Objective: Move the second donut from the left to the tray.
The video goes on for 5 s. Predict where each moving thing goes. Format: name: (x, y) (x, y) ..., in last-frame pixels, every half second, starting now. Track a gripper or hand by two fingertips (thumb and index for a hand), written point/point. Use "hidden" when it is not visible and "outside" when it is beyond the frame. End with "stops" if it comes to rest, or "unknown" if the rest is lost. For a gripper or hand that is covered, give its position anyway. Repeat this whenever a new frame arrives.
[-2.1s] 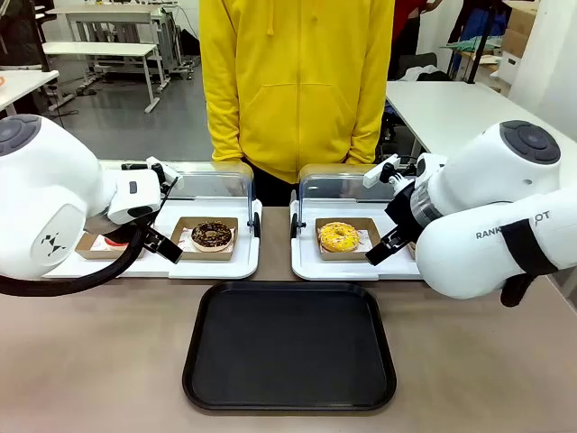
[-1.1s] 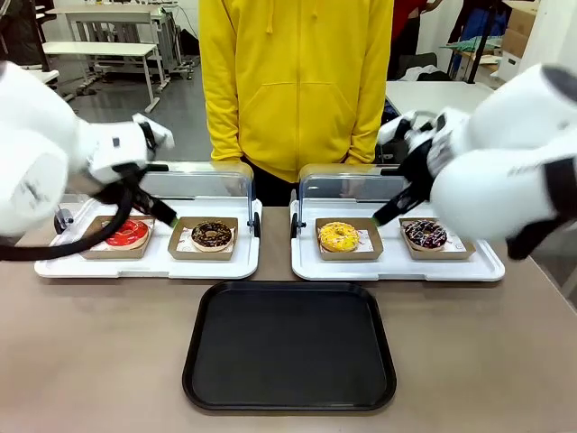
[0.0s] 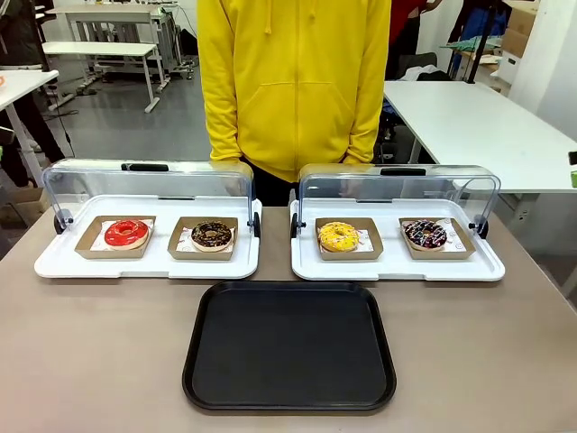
left gripper: (2, 152)/(11, 131) (9, 155)/(19, 131) (15, 157)/(26, 132) stops

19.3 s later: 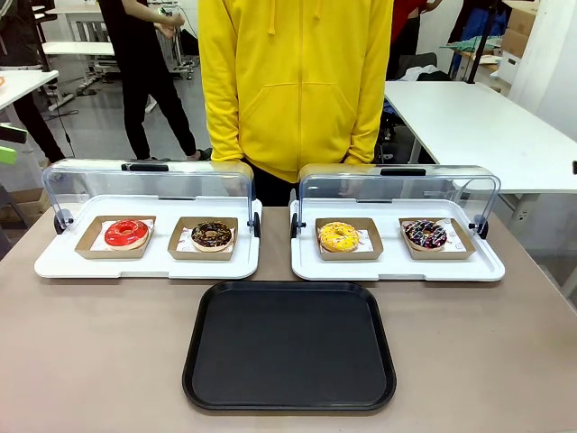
left gripper: (15, 157)/(27, 132) (15, 157)/(27, 132) (15, 157)/(27, 132) (15, 157)/(27, 132) (15, 157)/(27, 132) (15, 157)/(27, 132) (15, 157)/(27, 132) (15, 157)/(27, 132) (15, 157)/(27, 132) (20, 153)/(32, 127) (61, 157)/(74, 128)
human hand on the left: outside outside outside outside outside (242, 163)/(243, 189) (225, 154)/(225, 179) (208, 144)/(208, 169) stops

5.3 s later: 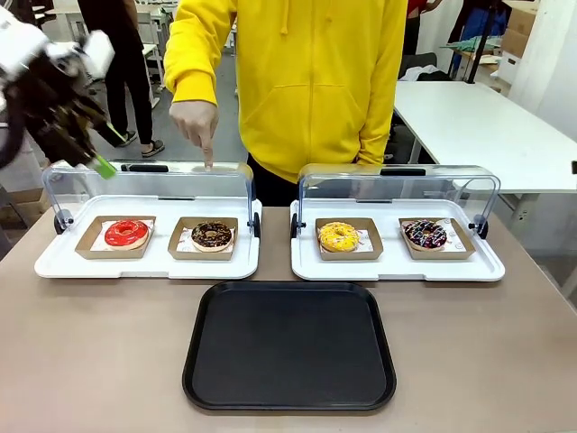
left gripper: (113, 174)/(124, 141) (150, 223)/(159, 191) (161, 230)/(169, 199) (164, 236)/(173, 205) (173, 250)/(183, 222) (176, 257)/(185, 229) (178, 262)/(186, 234) (178, 266)/(186, 239) (178, 263)/(184, 242) (178, 260)/(182, 245) (178, 258)/(181, 247)
human hand on the left: (210, 141)/(209, 169) (210, 141)/(209, 169) (209, 141)/(209, 169) (209, 141)/(209, 169) (209, 141)/(209, 169) (209, 141)/(209, 170) (209, 141)/(209, 170) (210, 140)/(210, 169) (213, 136)/(212, 163) (217, 133)/(215, 158) (238, 133)/(237, 148)

